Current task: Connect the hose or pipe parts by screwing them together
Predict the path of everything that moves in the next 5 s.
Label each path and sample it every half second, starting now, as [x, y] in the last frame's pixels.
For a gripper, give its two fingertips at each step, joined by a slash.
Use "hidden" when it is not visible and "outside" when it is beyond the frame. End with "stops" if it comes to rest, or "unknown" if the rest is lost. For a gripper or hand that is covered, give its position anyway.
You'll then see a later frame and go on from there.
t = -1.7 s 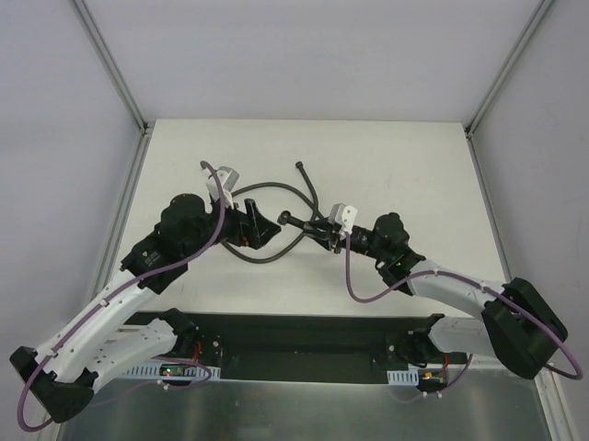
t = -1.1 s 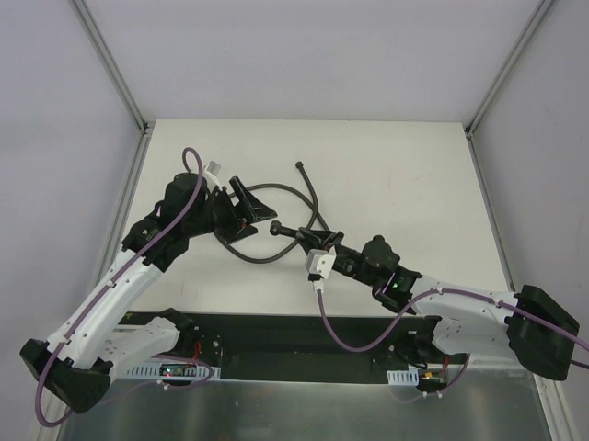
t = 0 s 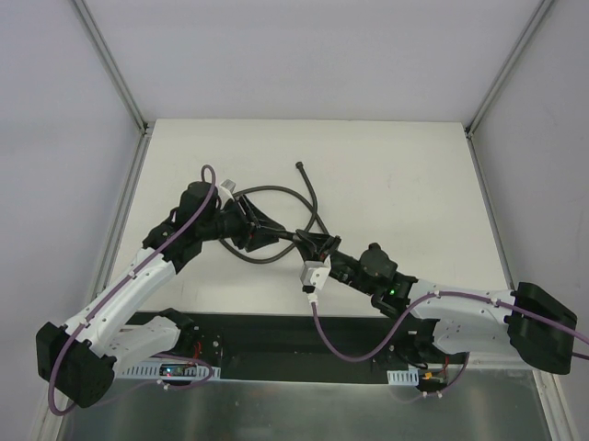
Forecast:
black T-shaped fitting: [274, 231] [274, 225] [275, 221] [277, 224] [263, 218] [260, 219] [266, 221] [273, 222] [279, 223] [276, 219] [273, 217]
robot's left gripper: [279, 235]/[284, 227] [281, 232]/[284, 228] [282, 229]/[284, 230] [283, 230]/[285, 235] [266, 220]/[269, 222] [267, 218]/[270, 216] [271, 229]/[274, 225] [280, 220]/[283, 221] [287, 228]/[289, 233] [272, 213]/[276, 213] [275, 216]/[278, 213]
robot's right gripper: [294, 238]/[296, 232] [292, 239]/[295, 233] [293, 240]/[295, 234] [292, 244]/[292, 240] [297, 243]/[307, 214] [285, 246]/[296, 218] [279, 228]/[281, 224] [285, 226]/[287, 220] [290, 244]/[291, 237] [294, 243]/[309, 210] [290, 234]/[302, 212]

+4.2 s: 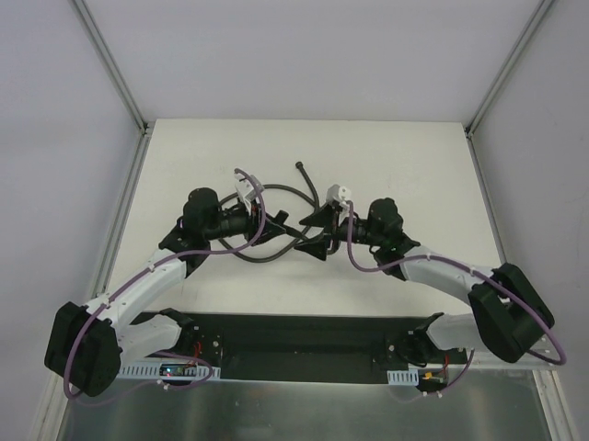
black T-shaped fitting: [279, 220] [275, 218] [271, 216] [272, 216] [276, 218] [276, 227] [267, 219] [266, 221] [270, 227] [272, 233] [277, 233]
robot's left gripper: [282, 223]/[285, 227] [272, 211]/[275, 209] [277, 219]/[280, 215] [279, 223]/[282, 219] [287, 222]/[290, 222] [282, 230]/[283, 235] [274, 221]/[277, 226] [264, 215]/[268, 215] [278, 237]/[281, 233] [282, 239]/[284, 235] [285, 235]/[287, 233]
robot's right gripper: [294, 245]/[299, 223] [291, 238]/[307, 208] [289, 230]/[297, 214] [288, 226]/[290, 221] [295, 231]/[297, 226] [290, 243]/[291, 238] [291, 238]/[294, 221] [290, 238]/[305, 206] [282, 240]/[293, 214] [286, 239]/[292, 224] [290, 236]/[293, 230]

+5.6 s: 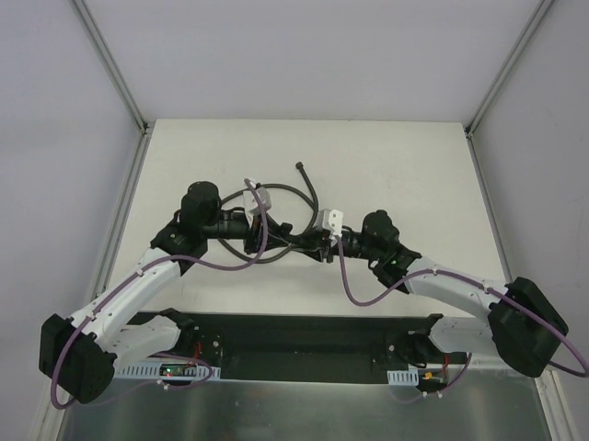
black T-shaped fitting: [283, 232] [279, 232] [274, 229] [278, 227] [283, 226] [280, 227] [276, 234] [274, 236] [273, 221] [276, 220] [278, 226]
robot's left gripper: [288, 234]/[289, 240] [291, 238]/[291, 244] [277, 226]/[280, 231] [281, 217]/[285, 217] [292, 234]/[294, 230] [285, 233]/[287, 233] [281, 237]/[283, 243] [277, 237]/[279, 243] [275, 221]/[279, 223] [285, 228]/[288, 227] [287, 229]/[290, 228]
robot's right gripper: [291, 246]/[293, 239] [296, 255]/[296, 250] [306, 246]/[318, 217] [299, 240]/[316, 208] [302, 225]/[305, 220] [294, 233]/[297, 227] [285, 251]/[287, 244] [288, 252]/[298, 231] [302, 224]/[326, 201] [294, 237]/[313, 206] [295, 231]/[297, 227]

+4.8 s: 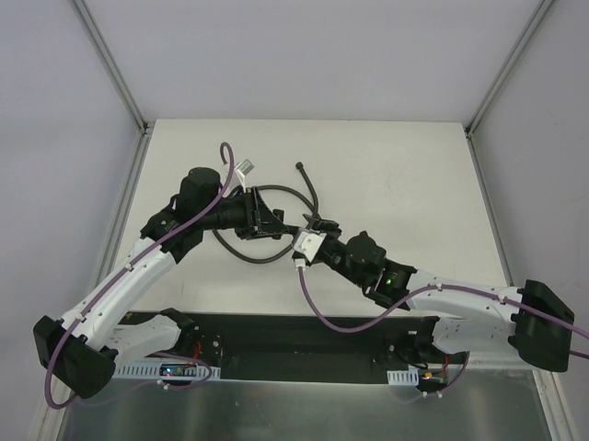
black T-shaped fitting: [278, 224] [279, 230] [280, 235] [274, 225] [275, 226] [275, 227] [275, 226] [274, 233] [270, 233] [267, 219] [267, 215]
robot's left gripper: [285, 230]/[288, 229] [287, 230]/[290, 231] [285, 232]/[286, 238] [278, 227]/[281, 231] [279, 226]/[282, 224] [282, 231]/[285, 228] [284, 232]/[287, 231] [278, 233]/[280, 239] [275, 230]/[277, 237] [270, 212]/[274, 214] [277, 225]/[279, 222]
robot's right gripper: [294, 233]/[303, 216] [294, 238]/[297, 232] [291, 251]/[292, 245] [290, 247]/[304, 215] [290, 235]/[304, 205] [289, 232]/[295, 216] [289, 234]/[292, 227] [280, 244]/[281, 237] [281, 246]/[285, 230] [285, 243]/[299, 211] [277, 232]/[287, 210]

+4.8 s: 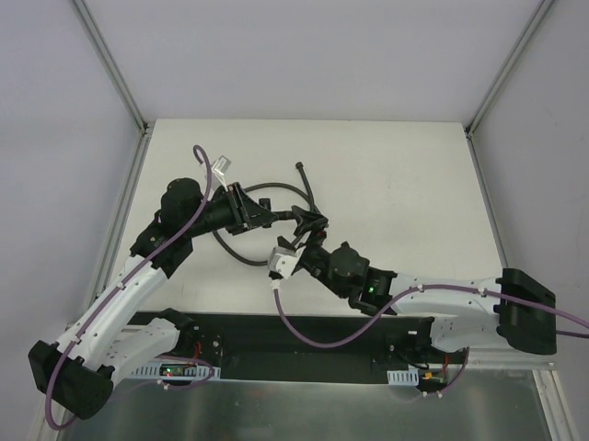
black T-shaped fitting: [266, 213] [268, 217] [271, 225] [273, 235] [270, 224] [269, 218] [277, 225] [282, 228] [280, 227] [264, 236] [255, 250]
robot's left gripper: [274, 217]/[277, 216] [277, 226]/[279, 223] [276, 222]/[278, 225] [278, 236]/[278, 242] [267, 219]/[270, 223] [278, 223]/[281, 221] [285, 230]/[288, 227] [285, 230]/[288, 234] [281, 221]/[284, 225] [270, 235]/[274, 235] [253, 268]/[258, 266]
robot's right gripper: [279, 236]/[292, 208] [282, 224]/[285, 217] [282, 228]/[283, 223] [281, 247]/[282, 242] [294, 250]/[305, 217] [287, 242]/[299, 211] [293, 232]/[294, 228] [294, 238]/[295, 232] [301, 250]/[311, 225] [316, 256]/[335, 227] [317, 256]/[335, 228]

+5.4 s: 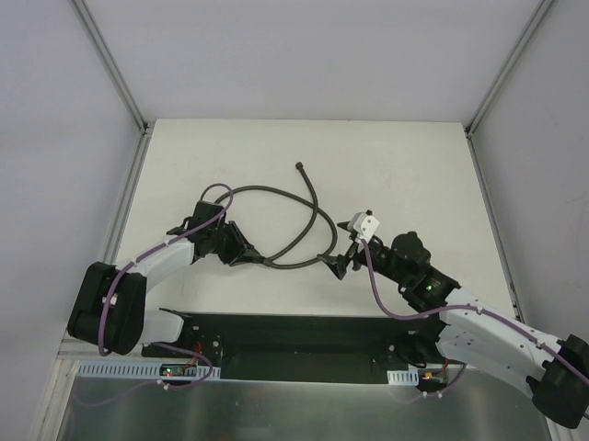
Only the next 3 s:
dark flexible hose: [278, 224] [275, 218] [273, 210] [272, 215] stops
black T-shaped fitting: [249, 255] [248, 233] [239, 221] [233, 238] [233, 246] stops
robot's left gripper: [250, 259]/[254, 256] [248, 236]/[251, 233] [241, 225]/[245, 222] [234, 241]/[239, 237] [226, 251]/[235, 243] [215, 245]/[237, 232] [227, 222]/[249, 226]
robot's right gripper: [318, 254]/[337, 225] [318, 252]/[338, 224] [318, 253]/[338, 224] [317, 253]/[337, 225] [317, 255]/[337, 227] [318, 252]/[340, 230] [328, 235]/[355, 224]

